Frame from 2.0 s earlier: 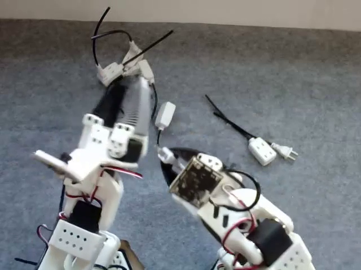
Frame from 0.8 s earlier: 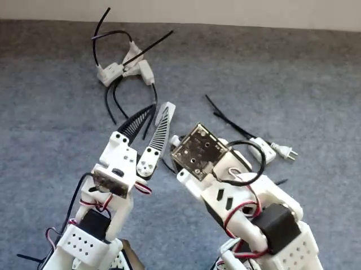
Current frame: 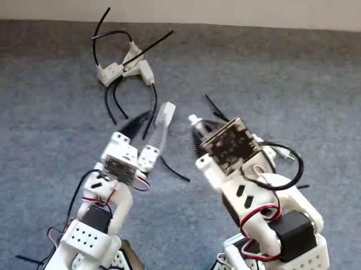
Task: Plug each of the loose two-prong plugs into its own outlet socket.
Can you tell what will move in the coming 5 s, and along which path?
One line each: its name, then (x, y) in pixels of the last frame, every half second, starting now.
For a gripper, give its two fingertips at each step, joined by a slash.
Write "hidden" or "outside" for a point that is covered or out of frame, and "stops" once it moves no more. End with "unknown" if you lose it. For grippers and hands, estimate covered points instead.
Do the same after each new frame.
white outlet socket with black cord: (165, 116) (165, 116) (165, 116) (165, 116) (167, 117) (167, 117) (164, 116) (163, 116) (164, 116) (159, 117) (151, 127)
left gripper: (152, 110)/(165, 113) (117, 106)/(130, 105) (146, 112)/(160, 116) (153, 114)/(169, 116) (156, 116)/(173, 119) (156, 117)/(174, 120) (152, 117)/(172, 121) (152, 117)/(172, 121) (154, 119)/(172, 122) (152, 117)/(167, 122) (144, 123)/(157, 131)
right gripper: (192, 129)/(202, 120) (205, 140)/(217, 133) (203, 150)/(215, 143) stops

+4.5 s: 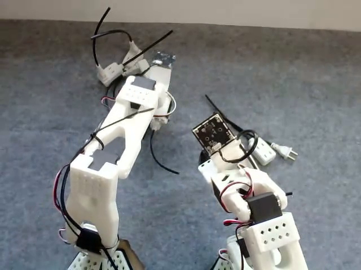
white outlet socket with black cord: (159, 117) (150, 128) (146, 135) (146, 151) hidden (159, 155) (163, 145) (169, 147) (177, 160) (183, 169) (183, 169)
left gripper: (152, 116)/(166, 121) (143, 123)/(157, 132) (140, 130)/(152, 140) (141, 144)/(152, 156) (148, 145)/(155, 158) (159, 148)/(166, 161) (152, 124)/(159, 138) (155, 125)/(161, 139) (166, 140)/(175, 163) (162, 143)/(177, 172) (135, 119)/(152, 140)
right gripper: (203, 151)/(215, 144) (203, 151)/(215, 144) (203, 151)/(215, 144) (203, 151)/(215, 144) (203, 151)/(215, 144) (203, 151)/(215, 144) (203, 151)/(215, 144) (202, 152)/(214, 145) (203, 153)/(215, 146) (209, 150)/(221, 144) (212, 149)/(224, 143)

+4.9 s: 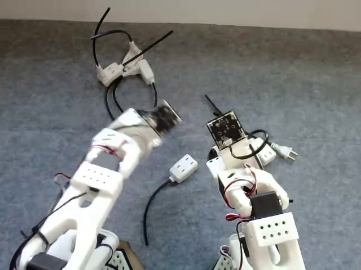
white two-prong plug with black cord: hidden hidden (215, 146) (205, 151) (198, 156) (196, 157) (194, 158) (193, 158) stops
left gripper: (142, 118)/(159, 143) (107, 122)/(124, 129) (79, 125)/(96, 118) stops
right gripper: (212, 149)/(224, 143) (211, 149)/(222, 142) (208, 150)/(218, 142) (199, 155)/(208, 146) (193, 159)/(202, 150) (190, 161)/(200, 152) (190, 161)/(199, 153) (188, 162)/(198, 153) (187, 162)/(197, 154) (186, 159)/(199, 152) (190, 146)/(208, 141)

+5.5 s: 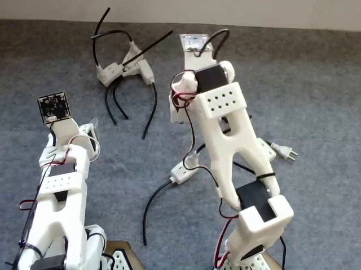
white two-prong plug with black cord: (192, 160) (192, 160) (192, 160) (192, 160) (192, 160) (192, 160) (192, 160) (189, 156) (186, 151) (180, 137) (164, 92)
white outlet socket with black cord: (184, 170) (184, 170) (184, 170) (184, 170) (184, 170) (184, 170) (184, 170) (184, 169) (182, 166) (176, 154) (154, 106)
right gripper: (193, 134)/(217, 130) (187, 150)/(212, 147) (181, 166)/(207, 164) (180, 168)/(206, 163) (180, 167)/(205, 158) (182, 167)/(202, 150) (178, 180)/(190, 151) (182, 181)/(191, 155) (181, 176)/(187, 155) (176, 163)/(180, 146) (154, 115)/(160, 98)

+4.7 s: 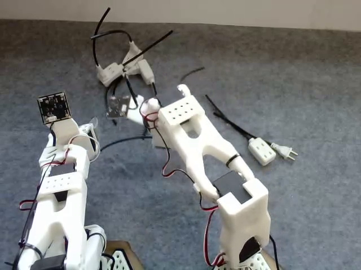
white two-prong plug with black cord: (172, 116) (159, 76) (158, 79) stops
white outlet socket with black cord: (168, 134) (144, 87) stops
right gripper: (168, 143)/(171, 126) (144, 96)/(152, 79) (142, 95)/(161, 73) (143, 77)/(163, 55) (252, 47)/(279, 37) (269, 134)/(293, 117) (260, 164)/(281, 144) (257, 158)/(278, 141) (256, 152)/(276, 140) (257, 143)/(275, 132) (253, 154)/(270, 143)

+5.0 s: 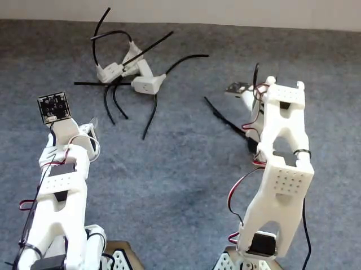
white outlet socket with black cord: (263, 151) (260, 137) (215, 136) (196, 140) (185, 144) stops
right gripper: (253, 154)/(270, 143) (251, 137)/(266, 126) (206, 137)/(220, 126) (186, 137)/(201, 127) (175, 137)/(192, 127) (208, 118)/(227, 107) (271, 152)/(289, 140) (274, 159)/(290, 147) (276, 158)/(290, 148) (278, 158)/(289, 148) (280, 156)/(289, 146)

